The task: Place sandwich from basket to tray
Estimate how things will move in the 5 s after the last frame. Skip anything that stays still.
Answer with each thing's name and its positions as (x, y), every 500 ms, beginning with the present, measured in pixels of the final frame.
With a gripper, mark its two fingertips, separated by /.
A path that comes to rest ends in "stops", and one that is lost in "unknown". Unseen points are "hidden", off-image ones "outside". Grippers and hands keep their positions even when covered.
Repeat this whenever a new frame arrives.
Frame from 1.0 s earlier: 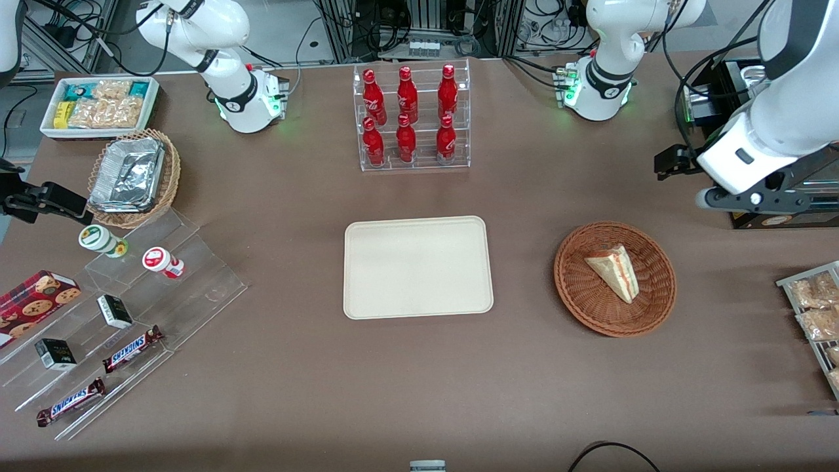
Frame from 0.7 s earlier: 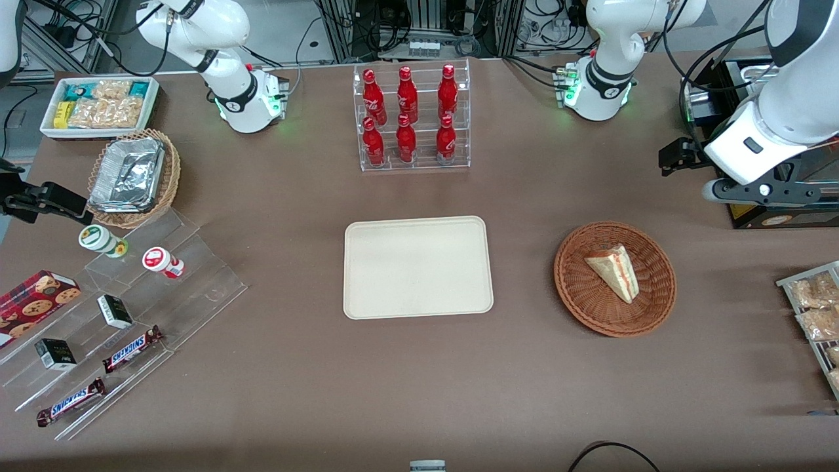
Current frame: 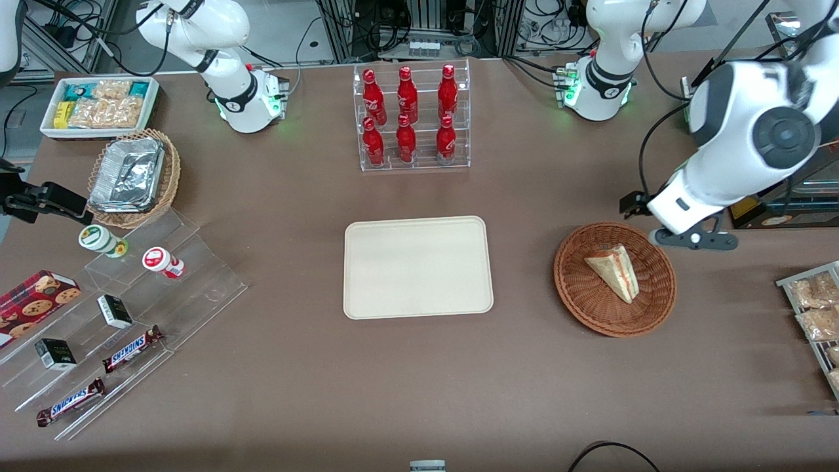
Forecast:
triangular sandwich: (615, 271) (615, 271) (615, 271) (615, 271) (615, 271) (616, 271) (613, 270) (573, 271) (503, 272) (439, 267) (418, 268)
gripper: (629, 214)/(675, 218) (613, 236)/(654, 236) (611, 258)/(645, 242) (611, 267)/(635, 243) (606, 272)/(628, 248) (606, 272)/(622, 253) (614, 264)/(620, 257) (574, 258)/(580, 255) (496, 256)/(503, 254) (433, 251)/(440, 249) (414, 254)/(420, 252)

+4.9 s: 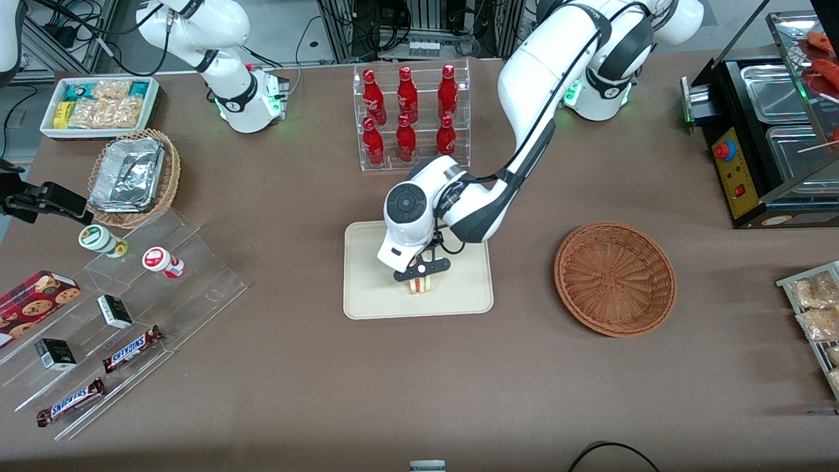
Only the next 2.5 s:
gripper: (414, 253)/(420, 252) (407, 258)/(425, 253) (400, 249)/(436, 238) (447, 260)/(486, 246) (529, 267)/(571, 260) (595, 238)/(641, 240)

